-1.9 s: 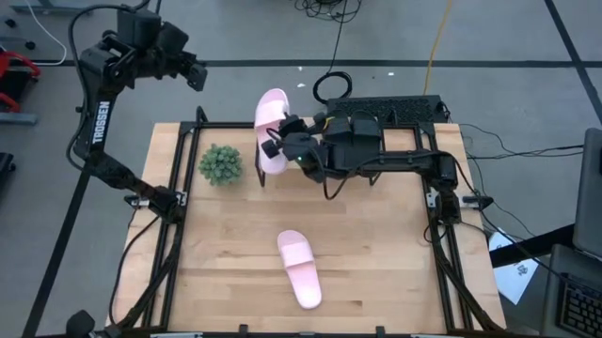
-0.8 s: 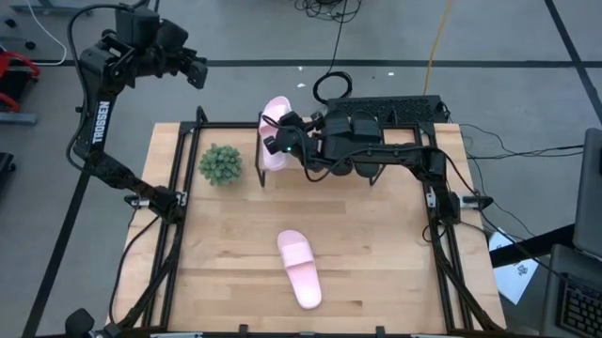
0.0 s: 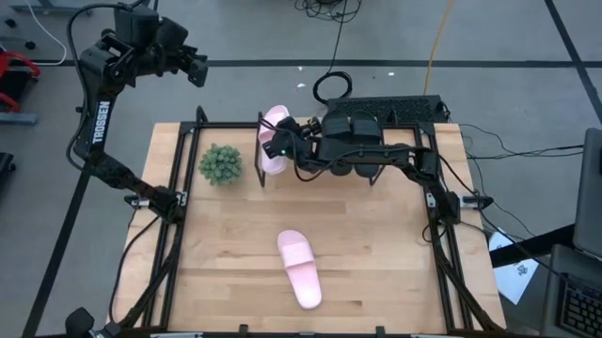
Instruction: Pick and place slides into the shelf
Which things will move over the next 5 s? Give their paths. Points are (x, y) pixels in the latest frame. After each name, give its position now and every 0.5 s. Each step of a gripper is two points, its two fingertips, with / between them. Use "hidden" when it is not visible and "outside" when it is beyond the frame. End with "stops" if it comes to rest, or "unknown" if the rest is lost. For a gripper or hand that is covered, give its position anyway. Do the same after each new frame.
robot's right gripper: (285, 124)/(285, 124) (287, 121)/(287, 121) (285, 122)/(285, 122) (281, 128)/(283, 127) (274, 128)/(282, 124) (273, 129)/(284, 124) (274, 129)/(285, 123) (271, 130)/(284, 123) (273, 130)/(286, 122) (290, 135)/(298, 129) (292, 141)/(293, 140)

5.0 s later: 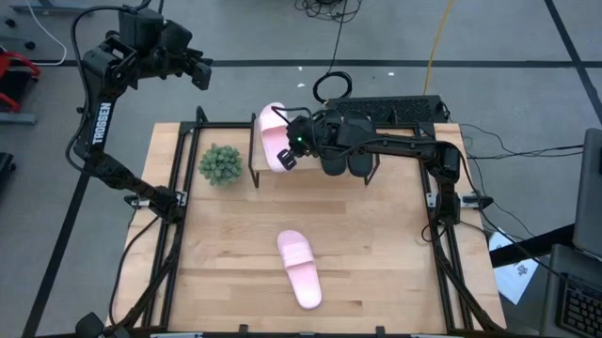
robot's right gripper: (292, 141)/(293, 140) (289, 147)/(290, 147) (289, 146)/(289, 146) (292, 142)/(292, 142) (292, 141)/(292, 141) (291, 145)/(291, 145) (291, 149)/(291, 149) (293, 149)/(293, 149) (290, 148)/(290, 148) (288, 151)/(288, 151) (283, 152)/(283, 152)

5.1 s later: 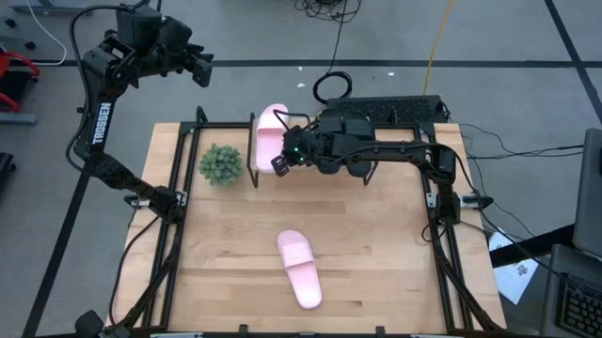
robot's left gripper: (203, 49)/(213, 56) (203, 49)/(213, 56) (203, 49)/(213, 56) (203, 49)/(213, 56) (203, 48)/(213, 56) (203, 48)/(213, 56) (203, 49)/(213, 56) (203, 49)/(213, 56) (225, 64)/(231, 72) (263, 105)/(268, 114) (265, 119)/(269, 129)
robot's right gripper: (283, 152)/(283, 152) (288, 144)/(288, 144) (289, 128)/(289, 128) (284, 127)/(284, 127) (284, 127)/(284, 127) (287, 127)/(287, 127) (285, 127)/(285, 127) (283, 128)/(283, 128) (290, 105)/(290, 105) (315, 94)/(316, 93) (315, 104)/(317, 99)

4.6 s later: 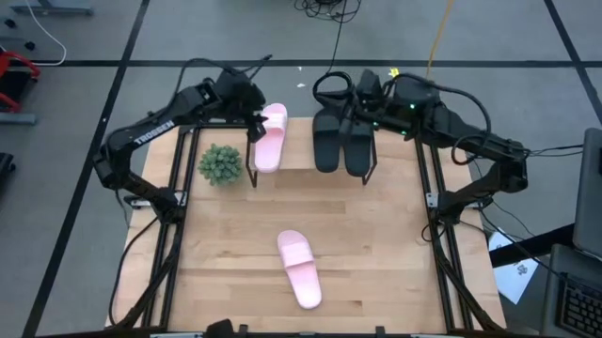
robot's left gripper: (264, 110)/(268, 119) (263, 118)/(268, 127) (260, 115)/(268, 126) (263, 116)/(271, 131) (256, 108)/(265, 123) (263, 120)/(265, 123) (268, 123)/(268, 123) (269, 114)/(269, 114) (264, 124)/(264, 124) (262, 131)/(262, 131) (259, 127)/(259, 127)
robot's right gripper: (317, 97)/(318, 95) (315, 104)/(318, 99) (315, 104)/(318, 99) (315, 103)/(318, 98) (315, 103)/(318, 98) (312, 107)/(314, 103) stops

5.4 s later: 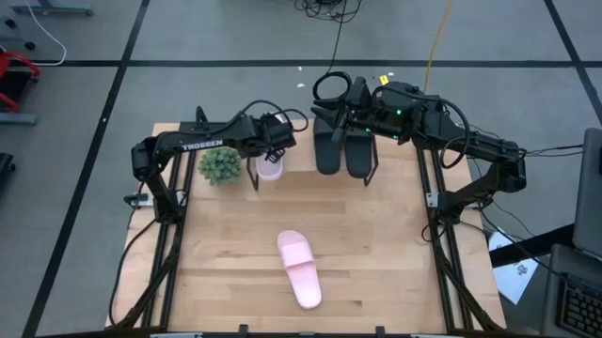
robot's left gripper: (258, 133)/(258, 133) (256, 134)/(260, 137) (252, 128)/(260, 135) (260, 130)/(270, 136) (273, 179)/(277, 190) (285, 237)/(287, 250) (306, 261)/(311, 272) (298, 261)/(305, 270) (290, 244)/(295, 255) (296, 239)/(300, 249) (294, 247)/(298, 256)
robot's right gripper: (312, 109)/(315, 104) (312, 109)/(315, 104) (312, 109)/(315, 104) (312, 108)/(315, 103) (325, 94)/(328, 89) (347, 90)/(350, 85) (359, 117)/(360, 111) (373, 118)/(375, 112) stops

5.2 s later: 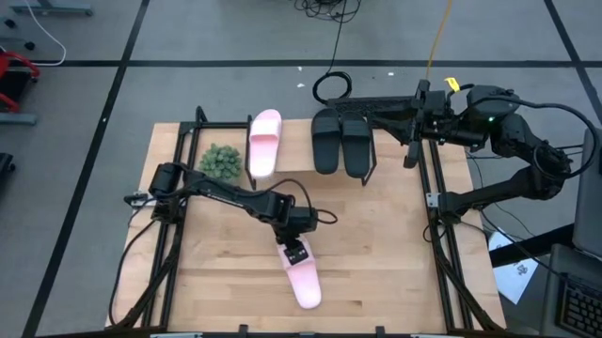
pink slide: (299, 269) (299, 269) (300, 271) (303, 283) (305, 290) (304, 291) (307, 291) (292, 235) (283, 159) (284, 135) (304, 118)
robot's left gripper: (293, 248)/(297, 257) (295, 241)/(300, 250) (291, 245)/(295, 254) (300, 260)/(303, 267) (296, 272)/(299, 279) (298, 280)/(299, 283) (302, 283)/(302, 283) (286, 227)/(286, 227) (274, 151)/(274, 151) (270, 129)/(270, 129) (281, 110)/(281, 110)
robot's right gripper: (372, 120)/(374, 114) (372, 120)/(374, 114) (372, 120)/(374, 114) (372, 120)/(374, 114) (372, 120)/(374, 114) (372, 119)/(374, 113) (372, 119)/(374, 113) (373, 117)/(374, 111) (366, 110)/(367, 104) (335, 118)/(336, 112) (330, 124)/(333, 113)

